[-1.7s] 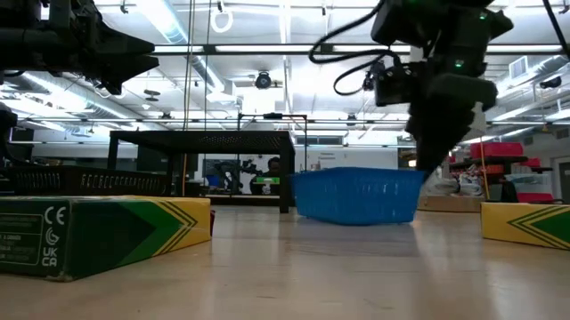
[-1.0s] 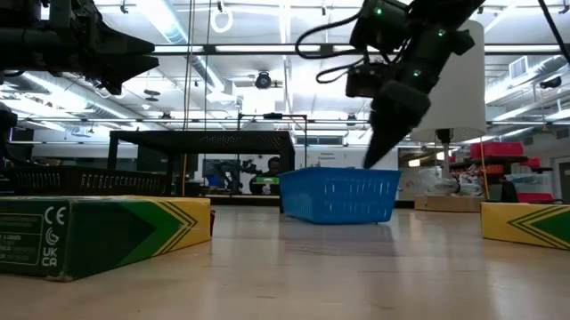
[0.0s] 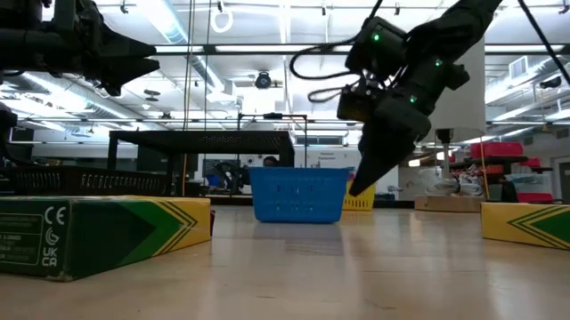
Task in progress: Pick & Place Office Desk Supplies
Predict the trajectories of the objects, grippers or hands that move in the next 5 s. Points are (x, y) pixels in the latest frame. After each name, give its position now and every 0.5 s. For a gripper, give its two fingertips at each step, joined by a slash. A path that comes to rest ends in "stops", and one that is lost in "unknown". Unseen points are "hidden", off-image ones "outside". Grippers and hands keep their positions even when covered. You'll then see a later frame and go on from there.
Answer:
yellow and green crayon box: (547, 226) (547, 226) (547, 226) (547, 226) (542, 225) (498, 222) (437, 217) (428, 216) (420, 215) stops
robot's right gripper: (351, 194)/(351, 194) (417, 183)/(417, 183) outside outside outside outside (481, 242)/(481, 242) (500, 228)/(500, 228) (461, 179)/(461, 179) (460, 184)/(460, 184) (470, 206)/(470, 206)

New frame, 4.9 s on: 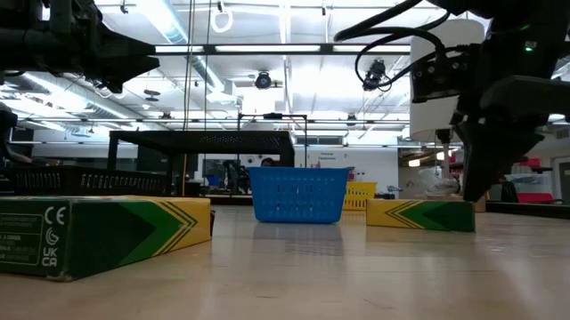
yellow and green crayon box: (420, 215) (414, 215) (407, 214) (410, 215) (413, 215) (417, 215) (423, 215) (425, 215) (425, 215) (425, 215) (433, 202)
robot's right gripper: (469, 203)/(469, 203) (496, 216)/(496, 216) (500, 229)/(500, 229) (461, 193)/(461, 193) (442, 204)/(442, 204) (465, 213)/(465, 213) (462, 204)/(462, 204) (454, 195)/(454, 195) (469, 189)/(469, 189) (481, 206)/(481, 206) (508, 215)/(508, 215)

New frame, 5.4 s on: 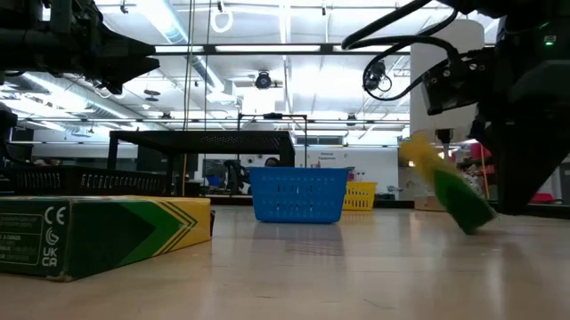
yellow and green crayon box: (447, 183) (411, 215) (411, 215) (411, 215) (411, 215) (411, 213) (431, 200) (450, 186) (462, 178) stops
robot's right gripper: (509, 215)/(508, 215) (498, 207)/(498, 207) (456, 182)/(456, 182) (475, 212)/(475, 212) (461, 199)/(461, 199) (465, 214)/(465, 214) (497, 234)/(497, 234) (495, 236)/(495, 236) (517, 239)/(517, 239) (542, 242)/(542, 242) (516, 227)/(514, 226)

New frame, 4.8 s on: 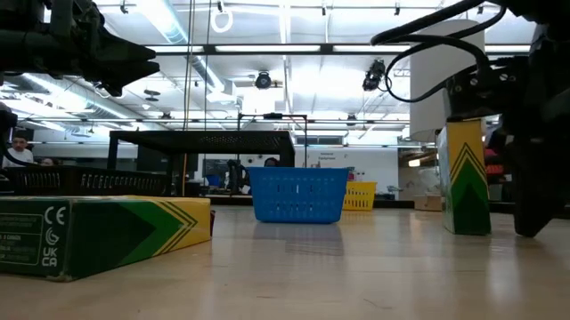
yellow and green crayon box: (464, 178) (464, 178) (464, 178) (464, 178) (464, 178) (464, 178) (462, 178) (430, 154) (359, 122) (301, 129) (300, 166)
robot's right gripper: (522, 236)/(522, 236) (517, 143)/(502, 140) (469, 114)/(440, 109) (477, 115)/(440, 113) (464, 114)/(417, 109) (473, 112)/(421, 108) (477, 141)/(430, 136) (446, 140)/(445, 140) (356, 60)/(356, 60) (308, 115)/(308, 115) (307, 135)/(307, 135)

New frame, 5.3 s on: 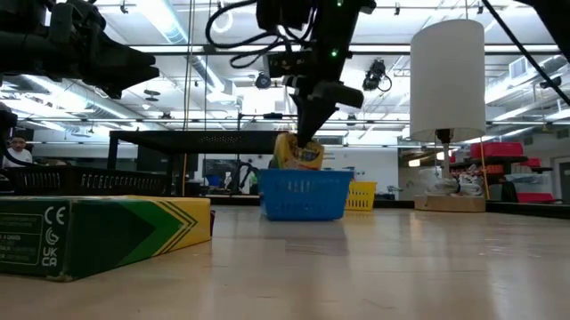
yellow and green crayon box: (297, 170) (297, 179) stops
yellow and green crayon box: (92, 231) (92, 231) (92, 231) (92, 231) (92, 231) (92, 231) (92, 231) (94, 232) (88, 236) (121, 208) (194, 144)
robot's left gripper: (160, 72)/(154, 62) (160, 72)/(154, 61) (160, 73)/(154, 62) (159, 76)/(154, 65) (159, 81)/(153, 67) (160, 93)/(152, 77) stops
robot's right gripper: (301, 143)/(301, 143) (299, 153)/(298, 152) (300, 153)/(293, 141) (273, 100)/(266, 99) (214, 19)/(210, 54) (168, 149)/(176, 176) (169, 175)/(180, 194) (166, 178)/(177, 193) (155, 220)/(161, 224) (180, 173)/(181, 173) (220, 86)/(220, 86)

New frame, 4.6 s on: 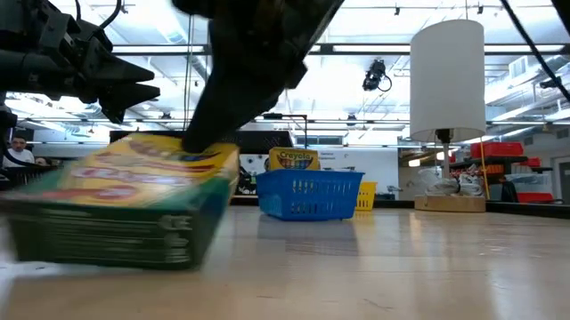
yellow and green crayon box: (130, 201) (210, 130) (265, 118) (284, 123) (289, 149) (292, 180) stops
robot's right gripper: (187, 149)/(187, 149) (232, 73)/(232, 73) (275, 85)/(275, 85) (283, 89)/(283, 89) (286, 106)/(286, 106) (296, 148)/(296, 148) (290, 151)/(290, 148) (288, 128)/(288, 111) (213, 57)/(214, 63) outside/(27, 2) outside

